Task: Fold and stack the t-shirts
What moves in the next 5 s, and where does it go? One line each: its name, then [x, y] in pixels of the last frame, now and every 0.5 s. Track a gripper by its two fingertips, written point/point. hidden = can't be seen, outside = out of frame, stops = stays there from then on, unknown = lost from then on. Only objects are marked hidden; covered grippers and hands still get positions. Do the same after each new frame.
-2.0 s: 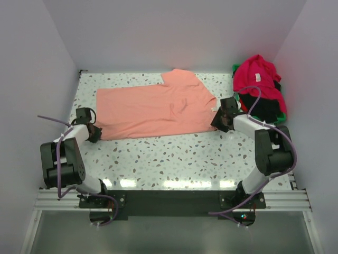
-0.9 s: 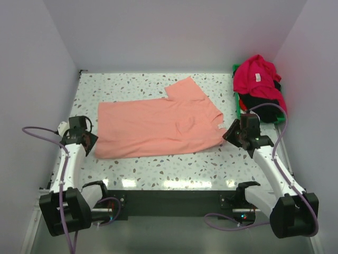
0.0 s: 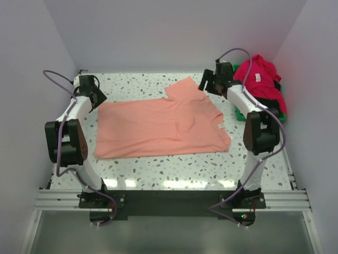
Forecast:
salmon pink t-shirt: [163, 125] [163, 125] [163, 125] [163, 125] [163, 125] [163, 125] [164, 124] [165, 121] [165, 127] [166, 131] [166, 132]
robot's left gripper: [93, 107]/[102, 100] [97, 110]/[105, 105] [97, 104]/[105, 99] [100, 103]/[104, 100] [102, 102]/[102, 102] [103, 103]/[103, 103] [103, 99]/[103, 99] [102, 98]/[102, 98] [100, 105]/[100, 105] [101, 118]/[101, 118] [100, 119]/[100, 119]
robot's right gripper: [199, 88]/[211, 91] [192, 84]/[204, 85] [192, 83]/[203, 84] [190, 84]/[201, 85] [190, 85]/[201, 87] [196, 87]/[198, 88] [200, 84]/[200, 84] [205, 81]/[206, 81] [211, 96]/[211, 96] [214, 114]/[214, 114] [213, 122]/[213, 122]

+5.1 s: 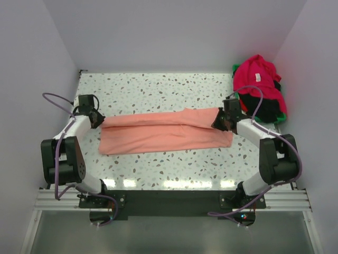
robot's left gripper: [100, 122]/[101, 122] [103, 122]/[109, 115] [134, 119]/[141, 116] [146, 123]/[152, 120] [146, 123]/[152, 120] [146, 123]/[152, 120] [146, 123]/[153, 120] [149, 123]/[156, 121] [176, 128]/[184, 128] [185, 138]/[194, 140] [190, 137]/[196, 139]
robot's right gripper: [212, 125]/[213, 126] [208, 112]/[216, 115] [197, 97]/[206, 99] [183, 109]/[192, 108] [190, 111]/[191, 111] [190, 114]/[191, 114] [185, 131]/[190, 131] [202, 108]/[213, 110] [210, 115]/[220, 117] [211, 119]/[220, 121] [212, 118]/[215, 119]

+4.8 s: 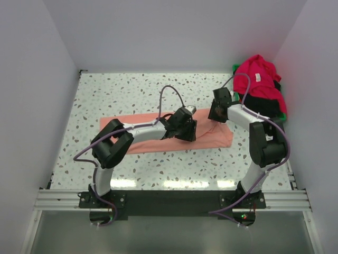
robot's left gripper: [187, 137]/[195, 139] [191, 137]/[192, 138] [191, 135]/[191, 135] [189, 137]/[195, 138] [189, 139]/[194, 140] [191, 138]/[191, 138] [187, 132]/[187, 132] [177, 138]/[177, 138] [177, 136]/[177, 136] [176, 135]/[176, 135] [175, 132]/[175, 132]
robot's right gripper: [211, 118]/[217, 120] [212, 120]/[214, 121] [214, 122]/[214, 122] [215, 123]/[215, 123] [214, 123]/[214, 123] [214, 125]/[214, 125] [213, 127]/[213, 127] [211, 133]/[211, 133] [209, 144]/[209, 144] [205, 137]/[205, 137] [203, 123]/[203, 123]

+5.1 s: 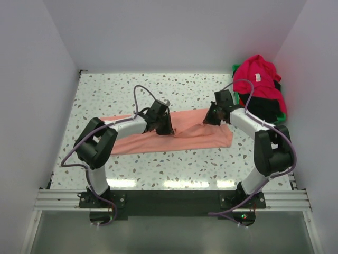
salmon pink t-shirt: [166, 132] [166, 132] [166, 132] [162, 134] [170, 133] [177, 132] [177, 132] [177, 124] [177, 117] stops
robot's left gripper: [173, 134]/[174, 133] [162, 128]/[171, 127] [151, 135]/[154, 135] [152, 139]/[155, 139] [184, 140]/[190, 137] [175, 125]/[180, 124] [160, 155]/[164, 155] [163, 152]/[168, 152] [169, 141]/[174, 141] [168, 158]/[169, 158] [167, 160]/[169, 160]
robot's right gripper: [204, 121]/[204, 122] [206, 118]/[211, 121] [196, 125]/[203, 127] [191, 114]/[197, 116] [174, 94]/[186, 93] [174, 89]/[189, 87] [182, 110]/[195, 110] [178, 100]/[190, 100] [177, 96]/[192, 95] [183, 115]/[196, 116] [180, 147]/[193, 146]

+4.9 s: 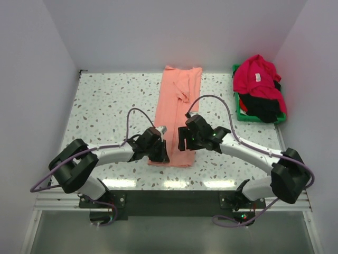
robot's left gripper: [167, 160]/[169, 160] [170, 152]/[175, 152] [169, 154]/[175, 155] [173, 153]/[177, 153] [172, 153]/[177, 154] [179, 154]/[179, 154] [184, 151]/[184, 151] [185, 145]/[185, 145] [185, 145]/[185, 145] [173, 158]/[177, 157] [161, 151]/[167, 150]
robot's right gripper: [179, 147]/[192, 145] [186, 162]/[197, 159] [187, 165]/[198, 163] [185, 164]/[197, 162] [185, 164]/[197, 162] [187, 165]/[199, 163] [186, 164]/[198, 162] [186, 163]/[197, 162] [186, 163]/[197, 162] [188, 162]/[200, 161] [192, 158]/[201, 159]

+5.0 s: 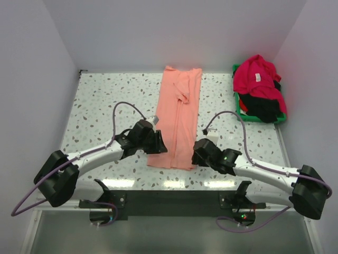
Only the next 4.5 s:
salmon pink t-shirt: [177, 119] [177, 119] [177, 119] [178, 122] [178, 125] [177, 126] [177, 119] [177, 110] [177, 107] [177, 106]
robot's left gripper: [161, 151]/[167, 150] [148, 156]/[154, 155] [147, 158]/[153, 158] [155, 165]/[156, 165] [157, 170]/[157, 170] [157, 172]/[157, 172] [162, 150]/[163, 150] [166, 128]/[166, 128] [164, 113]/[164, 113] [158, 108]/[165, 105]
robot's right gripper: [192, 158]/[201, 159] [189, 166]/[194, 166] [187, 167]/[198, 167] [193, 165]/[204, 165] [195, 171]/[204, 172] [193, 176]/[197, 176] [192, 153]/[193, 153] [188, 128]/[189, 128] [191, 113]/[192, 113] [190, 107]/[198, 109]

